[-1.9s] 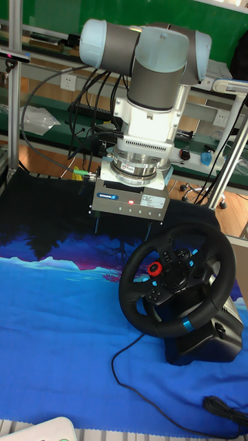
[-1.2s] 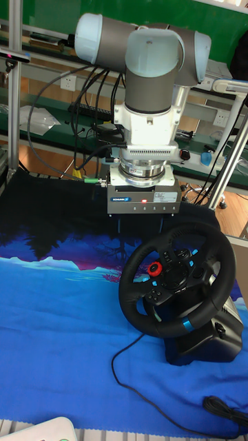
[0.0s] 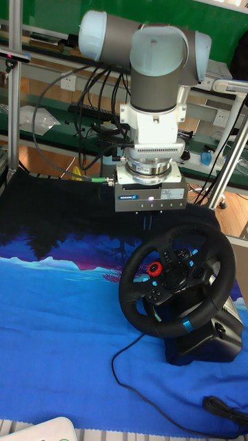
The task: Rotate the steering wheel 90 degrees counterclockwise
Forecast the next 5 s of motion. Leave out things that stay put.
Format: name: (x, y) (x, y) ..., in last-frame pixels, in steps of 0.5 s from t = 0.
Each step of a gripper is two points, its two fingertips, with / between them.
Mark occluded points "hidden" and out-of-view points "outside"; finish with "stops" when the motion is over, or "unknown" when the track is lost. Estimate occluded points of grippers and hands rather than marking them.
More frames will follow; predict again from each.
robot gripper: (145, 229)/(150, 229) (156, 237)/(161, 236) (167, 244)/(172, 243) (175, 243)/(179, 242) (182, 240)/(186, 239) (179, 242)/(184, 241) (175, 245)/(179, 244) (171, 248)/(175, 247) (171, 247)/(175, 245) (172, 245)/(176, 244) (171, 248)/(176, 246)

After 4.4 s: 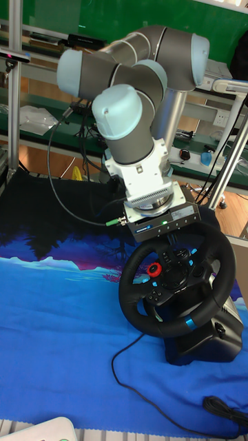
robot gripper: (172, 245)/(176, 243) (171, 247)/(176, 246) (171, 250)/(176, 248) (167, 253)/(172, 252) (161, 257)/(165, 256) (155, 261)/(159, 260) (156, 256)/(160, 255) (158, 248)/(162, 247) (161, 240)/(165, 239) (173, 237)/(177, 235) (185, 236)/(189, 234)

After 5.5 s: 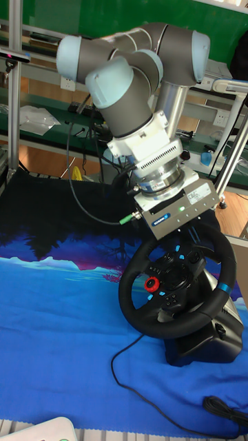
robot gripper: (196, 243)/(200, 241) (200, 246)/(204, 244) (204, 249)/(209, 247) (202, 248)/(206, 245) (198, 245)/(202, 243) (194, 243)/(198, 241) (191, 242)/(195, 240) (188, 241)/(192, 239) (188, 241)/(192, 239) (190, 241)/(194, 240) (193, 242)/(197, 240)

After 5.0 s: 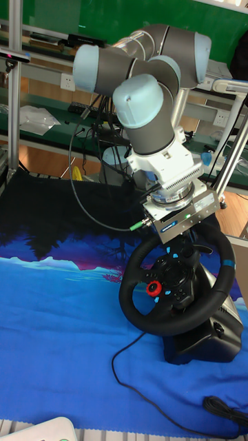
robot gripper: (193, 242)/(197, 240) (190, 242)/(194, 240) (187, 241)/(191, 240) (182, 241)/(186, 239) (172, 240)/(176, 239) (159, 242)/(163, 241) (143, 252)/(147, 251) (138, 261)/(142, 260) (134, 270)/(138, 269) (134, 273)/(138, 271) (135, 275)/(139, 274)

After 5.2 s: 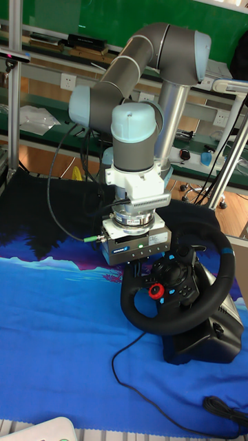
black gaming steering wheel: (181, 290) (181, 290) (181, 290) (181, 290) (181, 290) (181, 290) (183, 291) (186, 293) stops
robot gripper: (135, 277)/(139, 276) (139, 279)/(143, 277) (138, 274)/(142, 273) (138, 269)/(142, 268) (139, 271)/(143, 270) (142, 275)/(146, 274) (146, 279)/(150, 278) (151, 283)/(155, 282) (162, 287)/(166, 286) (161, 267)/(167, 266) (159, 247)/(167, 246)

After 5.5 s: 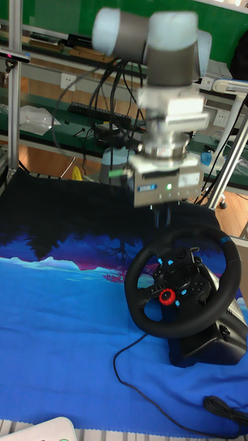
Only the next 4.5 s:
robot gripper: (157, 227)/(168, 226) (154, 216)/(161, 216) (151, 206)/(155, 208) (148, 202)/(152, 204) (145, 199)/(149, 200) (141, 195)/(145, 197) (140, 194)/(144, 195) (141, 195)/(145, 196) (151, 199)/(155, 200) (157, 202)/(160, 203)

